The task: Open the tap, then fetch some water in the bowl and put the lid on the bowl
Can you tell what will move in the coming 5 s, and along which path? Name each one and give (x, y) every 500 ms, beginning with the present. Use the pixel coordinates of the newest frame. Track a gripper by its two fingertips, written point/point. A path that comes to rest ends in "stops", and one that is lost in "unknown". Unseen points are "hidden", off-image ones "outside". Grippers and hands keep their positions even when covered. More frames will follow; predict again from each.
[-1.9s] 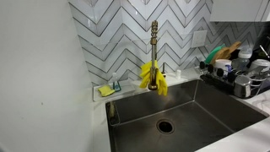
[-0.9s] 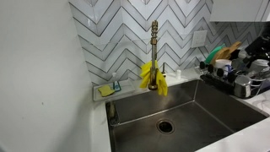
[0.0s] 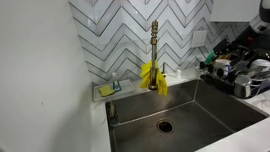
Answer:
gripper: (230, 65)/(213, 61) (201, 66)/(188, 62) (196, 66)/(183, 62) (194, 65)/(182, 61) (187, 64)/(175, 61) (181, 65)/(170, 62) (177, 65)/(167, 63) (175, 65)/(165, 63) (177, 66)/(167, 64) (177, 66)/(167, 64) (174, 63)/(163, 61)

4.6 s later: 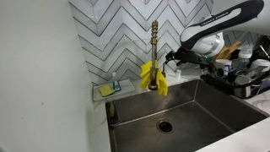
gripper: (176, 65)/(166, 64) (173, 63)/(163, 61) (172, 67)/(162, 65) (174, 67)/(164, 65) (174, 66)/(164, 66) (176, 67)/(166, 66) (181, 66)/(170, 65) (197, 58)/(184, 56) (236, 53)/(220, 51) (265, 55)/(246, 53) (267, 57)/(248, 55)

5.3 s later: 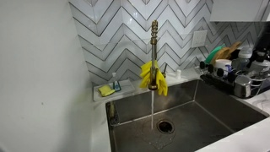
clear plastic bowl: hidden hidden hidden hidden hidden hidden hidden hidden hidden (257, 73) (241, 81)
gripper: outside/(263, 63) outside outside outside outside outside outside outside outside outside (260, 76)/(260, 76)

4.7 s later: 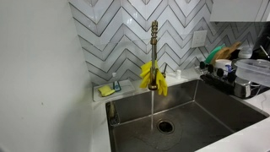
clear plastic bowl: (257, 73) (233, 86) (214, 98) (200, 103) (188, 103) (177, 103) (171, 101) (181, 104) (204, 100) (225, 99) (243, 103)
gripper: outside (245, 81)/(245, 81) (221, 94)/(220, 94) (213, 97)/(212, 97) (194, 102)/(193, 102) (187, 102)/(186, 102) (182, 100)/(181, 100) (191, 102)/(190, 103) (215, 97)/(214, 97) (227, 91)/(226, 91) (252, 97)/(251, 98)

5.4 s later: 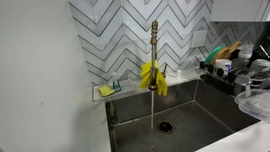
clear plastic bowl: (257, 105) (264, 105) (266, 106) (266, 106) (265, 105) stops

